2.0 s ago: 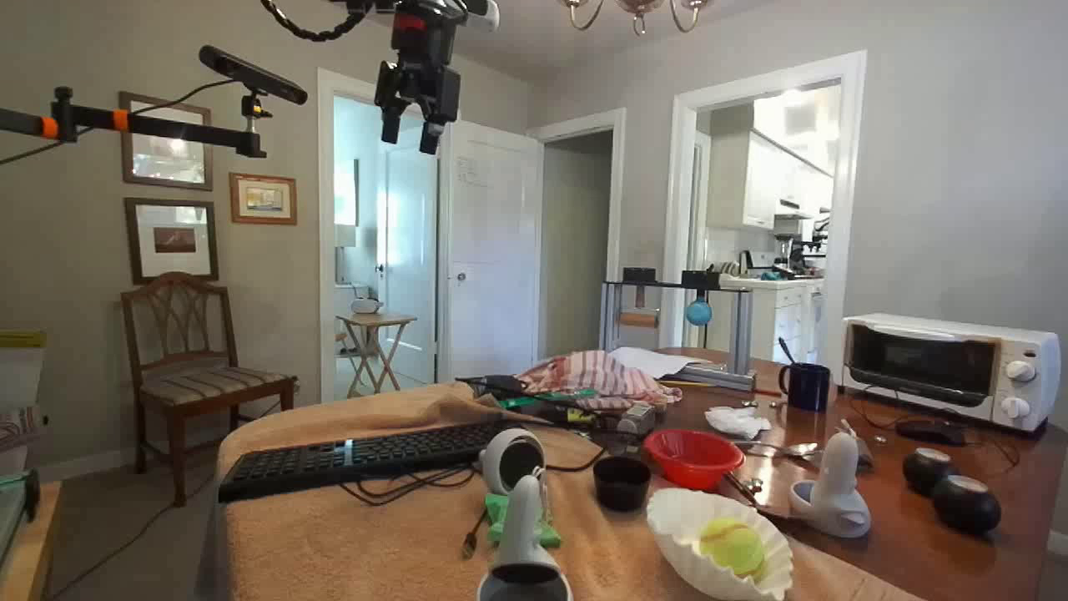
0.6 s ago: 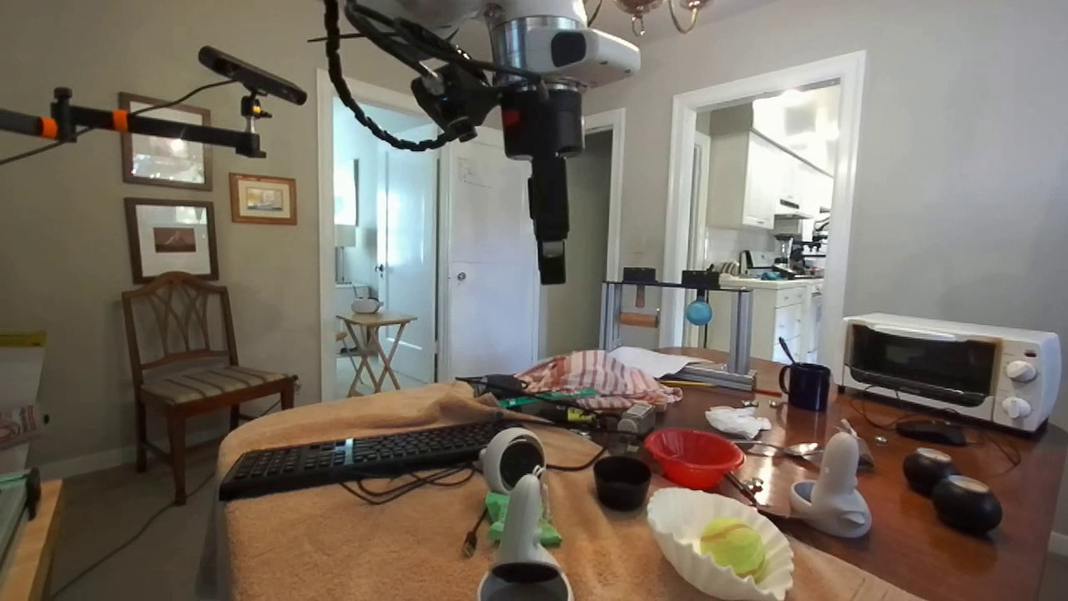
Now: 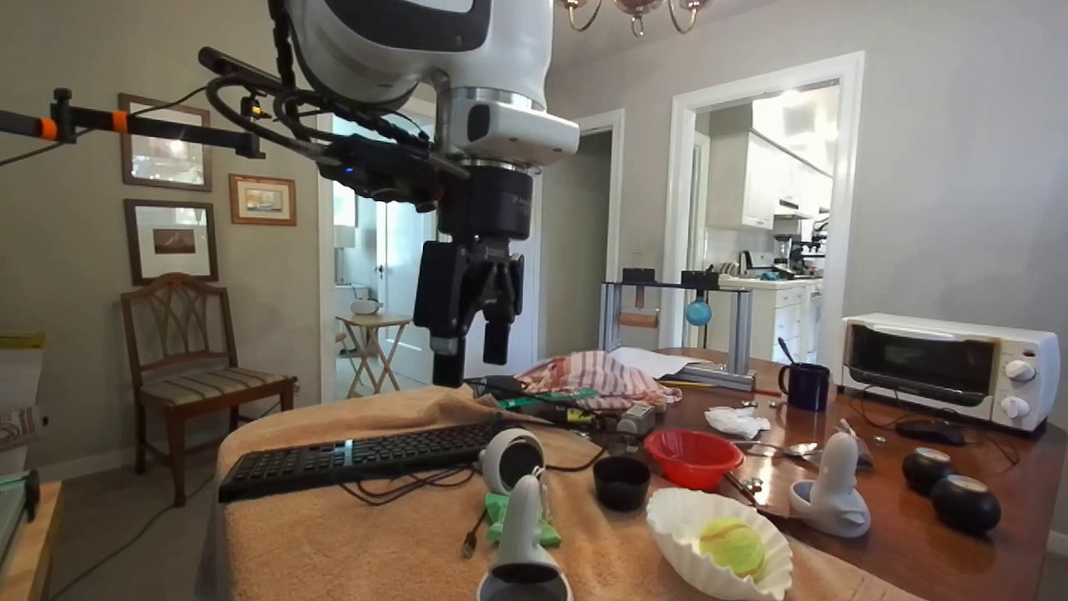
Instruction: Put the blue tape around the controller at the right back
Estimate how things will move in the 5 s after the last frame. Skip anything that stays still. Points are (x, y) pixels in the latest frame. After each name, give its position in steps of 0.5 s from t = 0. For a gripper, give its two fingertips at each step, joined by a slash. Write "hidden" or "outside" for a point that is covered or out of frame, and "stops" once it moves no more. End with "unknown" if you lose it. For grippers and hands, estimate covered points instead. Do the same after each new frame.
gripper: (452, 387)/(493, 366) (501, 395)/(522, 382) (606, 527)/(579, 481) outside/(593, 571) outside/(593, 599) outside outside outside outside outside outside

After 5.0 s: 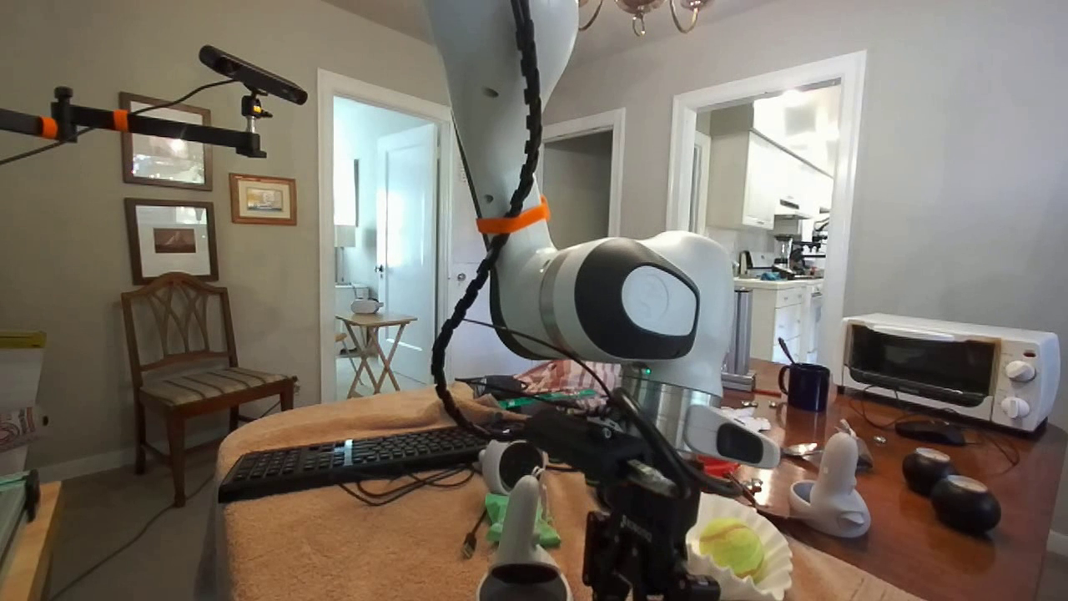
blue tape roll: hidden hidden hidden hidden (750, 427) (750, 417) (770, 358) (804, 315) (854, 326) (862, 334) (849, 339)
gripper: outside outside outside (660, 532)/(642, 523) (704, 421)/(686, 417) (703, 426)/(685, 422) (730, 343)/(713, 341) (763, 315)/(747, 314) (817, 327)/(800, 327) (827, 333)/(810, 333) (816, 340)/(801, 340)

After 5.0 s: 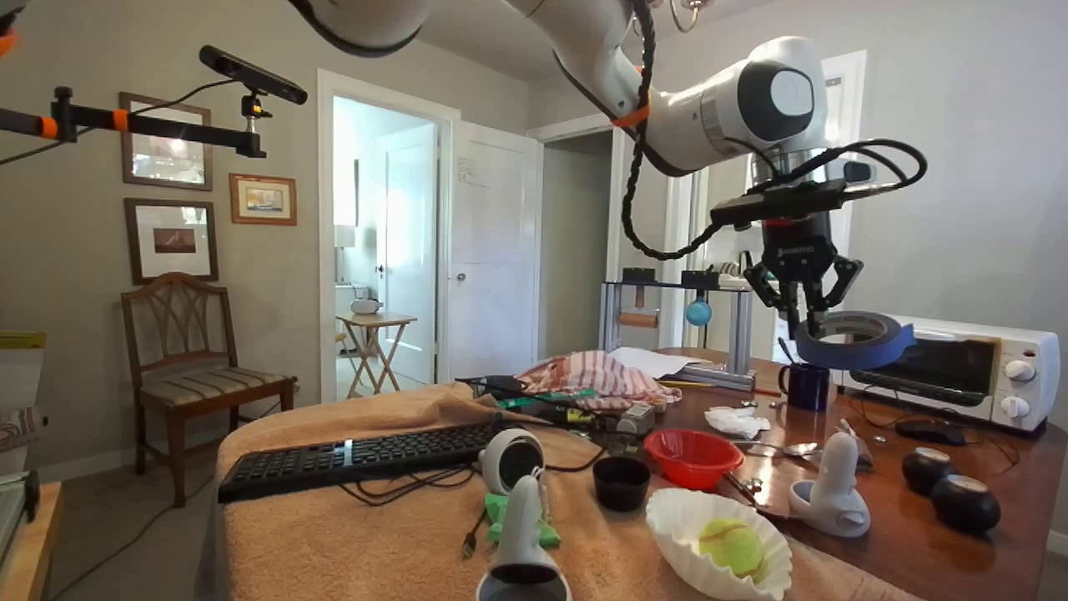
blue tape roll: (849, 339) (844, 375) (847, 388) (848, 400) (844, 419) (835, 432) (833, 443) (835, 454) (834, 465) (838, 481) (845, 500)
gripper: (816, 340)/(801, 340) (808, 376)/(793, 375) (820, 385)/(805, 384) (813, 397)/(798, 396) (811, 414)/(796, 412) (805, 424)/(790, 422) (797, 438)/(783, 435) (804, 447)/(790, 444) (801, 456)/(786, 452) (801, 477)/(786, 473) (812, 482)/(781, 474)

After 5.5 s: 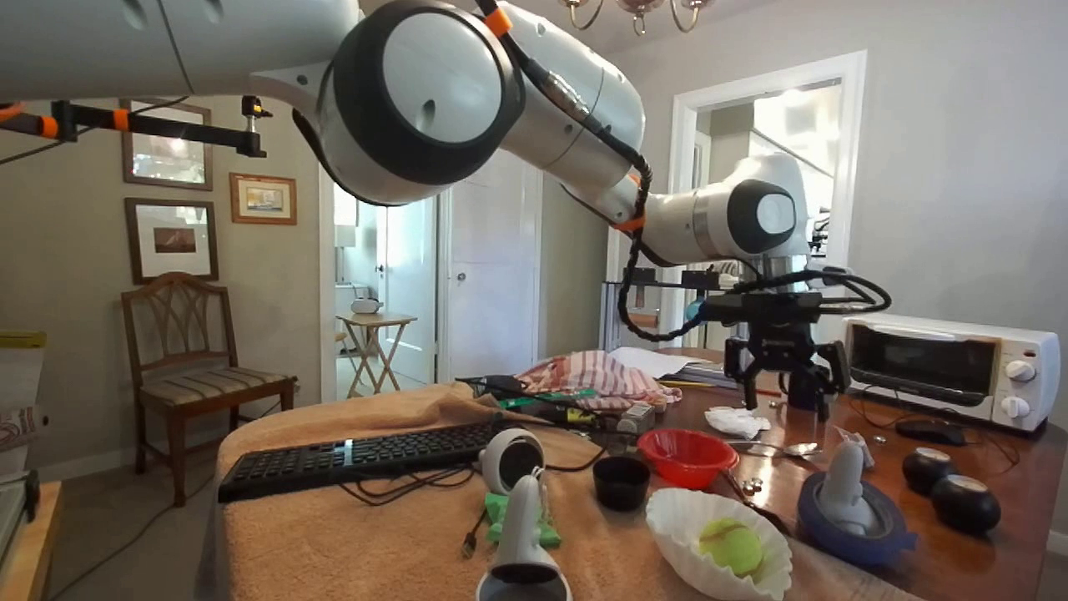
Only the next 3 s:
gripper: (823, 420)/(756, 410) (790, 379)/(723, 369) (784, 395)/(710, 380) (796, 418)/(714, 402) (795, 418)/(713, 402) (784, 427)/(702, 415) (786, 427)/(704, 417)

